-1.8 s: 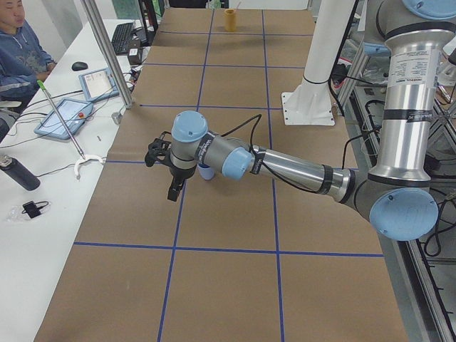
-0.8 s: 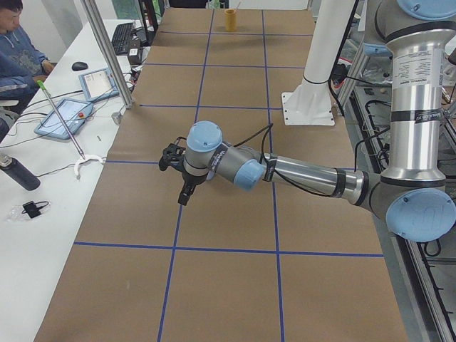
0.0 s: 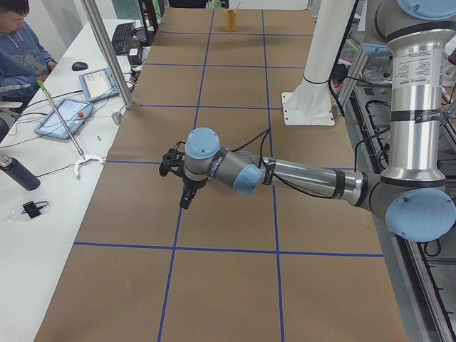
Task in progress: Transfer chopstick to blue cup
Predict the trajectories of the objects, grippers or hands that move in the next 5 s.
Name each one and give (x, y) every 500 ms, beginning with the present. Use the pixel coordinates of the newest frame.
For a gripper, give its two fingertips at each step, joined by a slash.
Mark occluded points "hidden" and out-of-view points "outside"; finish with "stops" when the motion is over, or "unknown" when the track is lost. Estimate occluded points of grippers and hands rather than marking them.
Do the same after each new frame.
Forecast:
blue cup: hidden hidden hidden (207, 169) (207, 169) (207, 169) (206, 166) (206, 161) (206, 152) (208, 122) (209, 93)
robot's left gripper: (186, 204)/(196, 183) (188, 201)/(197, 179) (191, 194)/(198, 172) (202, 188)/(207, 169) (200, 180)/(203, 162) (197, 180)/(200, 162) (202, 179)/(204, 163) (204, 175)/(205, 170) (204, 156)/(204, 156) (209, 115)/(209, 114) (211, 97)/(211, 96)

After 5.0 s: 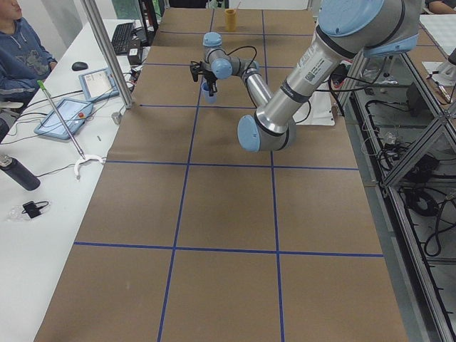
pink chopstick: (234, 13) (234, 13) (234, 13) (234, 13) (234, 13) (234, 13) (234, 13) (234, 13) (234, 13) (231, 12) (225, 10)
robot's left gripper: (211, 97)/(211, 96) (215, 95)/(214, 95) (215, 100)/(215, 100) (216, 102)/(214, 97) (218, 96)/(214, 84) (219, 97)/(216, 84) (218, 104)/(217, 90) (218, 105)/(217, 92) (218, 105)/(217, 92) (218, 105)/(217, 92) (216, 108)/(214, 95)
robot's right gripper: (220, 6)/(219, 1) (220, 7)/(219, 2) (221, 7)/(220, 2) (221, 8)/(220, 3) (221, 8)/(220, 3) (220, 6)/(220, 1) (231, 2)/outside (238, 5)/outside (239, 7)/(239, 4) (240, 5)/(240, 4) outside

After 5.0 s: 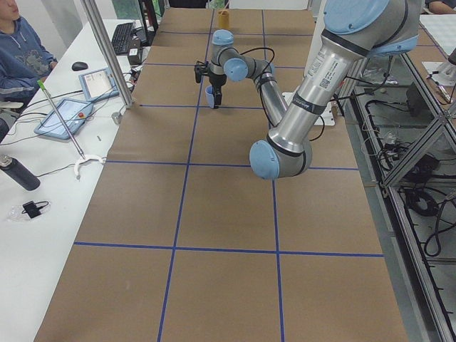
pink chopstick: (225, 10) (220, 10) (216, 16) (215, 31) (213, 47) hidden hidden hidden hidden hidden hidden
robot's left gripper: (216, 108)/(214, 95) (213, 107)/(212, 94) (209, 109)/(208, 94) (199, 132)/(202, 116) (199, 144)/(203, 127) stops
robot's right gripper: outside outside outside (226, 20)/(227, 19) (218, 43)/(219, 43) (219, 52)/(220, 52) (220, 58)/(221, 57) (218, 65)/(219, 64) (212, 56)/(219, 53) (208, 28)/(215, 25) (213, 11)/(216, 6)

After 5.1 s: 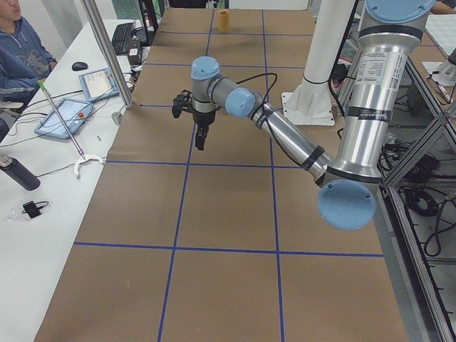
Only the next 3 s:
robot's left gripper: (201, 150)/(206, 132) (194, 173)/(204, 156) (193, 197)/(204, 177) (194, 206)/(205, 184) stops
robot's right gripper: (216, 7)/(218, 2) (225, 0)/outside outside outside outside stops

